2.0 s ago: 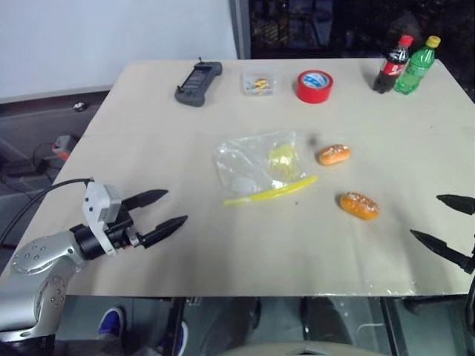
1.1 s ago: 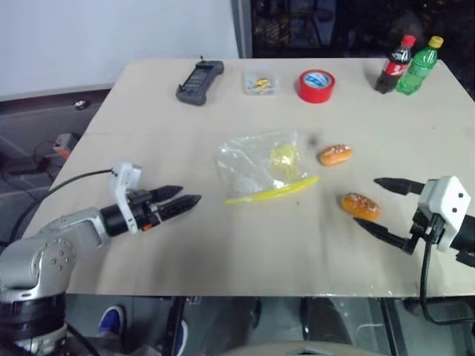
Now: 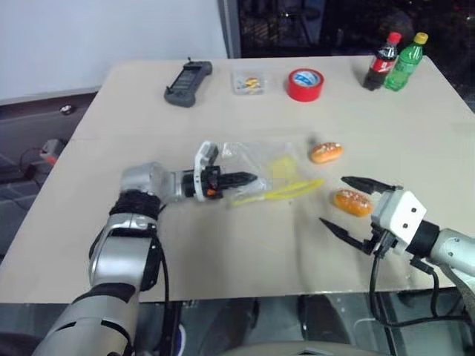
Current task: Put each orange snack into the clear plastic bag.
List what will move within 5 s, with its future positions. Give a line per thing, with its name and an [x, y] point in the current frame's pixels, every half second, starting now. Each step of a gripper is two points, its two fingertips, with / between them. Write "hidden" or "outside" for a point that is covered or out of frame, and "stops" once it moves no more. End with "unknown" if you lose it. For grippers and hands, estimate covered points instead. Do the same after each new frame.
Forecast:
clear plastic bag with yellow zipper: [267, 173] [258, 166] [252, 156] [260, 155] [257, 161] [254, 164] [255, 158] [258, 148] [259, 144] [254, 147] [248, 149]
orange bread roll: [353, 202] [353, 202] [353, 202] [350, 201] [350, 202] [350, 202] [349, 202] [347, 201] [347, 201] [342, 199] [341, 199]
orange bread roll: [327, 152] [327, 152] [327, 152] [323, 151] [323, 152] [324, 152] [323, 152] [321, 151] [321, 151] [316, 150] [315, 149]
left gripper: [255, 179]/[258, 177] [246, 171]/[249, 170] [244, 160]/[247, 159] [215, 156]/[227, 172] [232, 171]/[243, 188] [246, 177]/[256, 194] [246, 170]/[253, 181] [238, 158]/[242, 163] [236, 154]/[238, 156] [233, 159]/[235, 162] [226, 161]/[228, 164]
right gripper: [341, 179]/[319, 218] [301, 160]/[289, 192] [295, 158]/[303, 168] [307, 136]/[305, 139] [298, 134]/[296, 137] [292, 133]/[290, 136] [295, 136]/[289, 142] [303, 142]/[289, 152] [290, 143]/[275, 151] [271, 150]/[265, 156] [273, 148]/[265, 166]

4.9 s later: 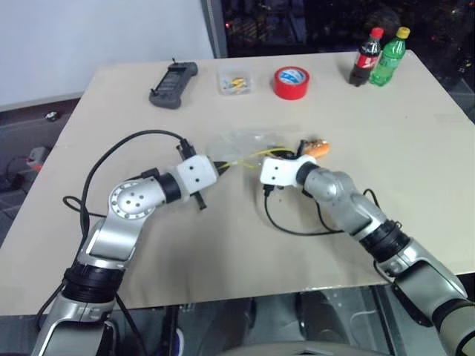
clear plastic bag with yellow zipper: [249, 150] [243, 144] [242, 141] [244, 146] [247, 151] [245, 158] [241, 152] [237, 149] stops
orange bread roll: [340, 199] [344, 200] [345, 200] [321, 185] [297, 170] [269, 160] [247, 157] [240, 156] stops
orange bread roll: [314, 149] [318, 150] [319, 151] [319, 151] [319, 151] [318, 151] [315, 150] [314, 150] [312, 152] [312, 153] [307, 156]
left gripper: [228, 162]/[229, 165] [219, 156]/[221, 159] [218, 159]/[220, 162] [226, 164]/[228, 167] [233, 168]/[235, 171] [238, 176]/[240, 179] [223, 171]/[225, 174] [215, 166]/[216, 168] stops
right gripper: [270, 152]/[263, 166] [282, 132]/[270, 165] [352, 191]/[335, 217] [327, 178]/[312, 200] [302, 165]/[290, 182] [276, 158]/[265, 174] [282, 150]/[263, 173] [312, 135]/[299, 151] [319, 140]/[302, 151] [317, 145]/[300, 155] [309, 151]/[299, 161]

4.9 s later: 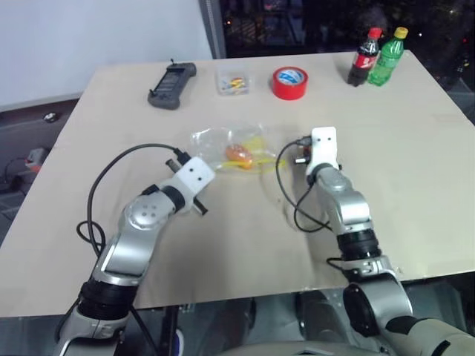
clear plastic bag with yellow zipper: [236, 149] [235, 149] [231, 161] [230, 166] [227, 160] [222, 156] [220, 156] [236, 148] [273, 126] [270, 159] [268, 169]
orange bread roll: [239, 156] [238, 156] [236, 163] [232, 167] [229, 164] [226, 159] [226, 155] [240, 152] [271, 128] [276, 151] [277, 159]
orange bread roll: [314, 151] [278, 176] [261, 169] [254, 160] [255, 161] [254, 166] [254, 167] [262, 145] [290, 121] [292, 162] [291, 173]
left gripper: [213, 168]/[215, 170] [211, 165]/[212, 167] [218, 181]/[220, 184] [222, 189]/[224, 192] [213, 178]/[215, 181] [206, 168]/[208, 171] [207, 167]/[209, 170] [210, 142]/[212, 145] [235, 122]/[237, 126] [241, 162]/[243, 166] [242, 170]/[244, 174]
right gripper: [315, 145]/[305, 154] [284, 177]/[275, 186] [268, 171]/[260, 180] [261, 161]/[253, 170] [271, 153]/[261, 170] [278, 153]/[270, 172] [270, 163]/[267, 172] [280, 141]/[280, 145] [317, 116]/[317, 119] [317, 158]/[311, 171] [277, 166]/[272, 183]

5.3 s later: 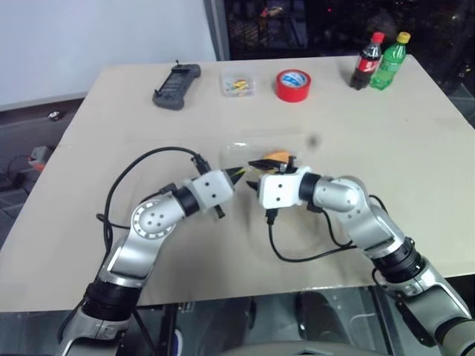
clear plastic bag with yellow zipper: [267, 169] [266, 169] [265, 169] [265, 169] [265, 169] [264, 165] [259, 152] [249, 135] [262, 126] [276, 120] [280, 122]
orange bread roll: [277, 159] [277, 159] [276, 159] [276, 159] [276, 159] [277, 158] [272, 154] [259, 145] [261, 139] [269, 133] [271, 133]
orange bread roll: [291, 174] [290, 173] [290, 173] [289, 173] [289, 173] [288, 169] [280, 160] [264, 154] [271, 146] [280, 137] [283, 136]
left gripper: [243, 168]/[246, 171] [243, 167]/[245, 171] [243, 167]/[245, 171] [243, 167]/[245, 171] [243, 167]/[245, 171] [239, 162]/[241, 166] [230, 139]/[233, 143] [223, 98]/[226, 102] [241, 89]/[244, 93] [263, 79]/[265, 84] [269, 84]/[271, 89]
right gripper: [248, 163]/[246, 182] [248, 164]/[246, 179] [248, 164]/[246, 176] [248, 165]/[247, 174] [248, 165]/[247, 173] [266, 164]/[266, 169] [312, 144]/[312, 148] [361, 103]/[360, 108] [345, 108]/[338, 117] [327, 113]/[314, 125] [306, 125]/[296, 135]

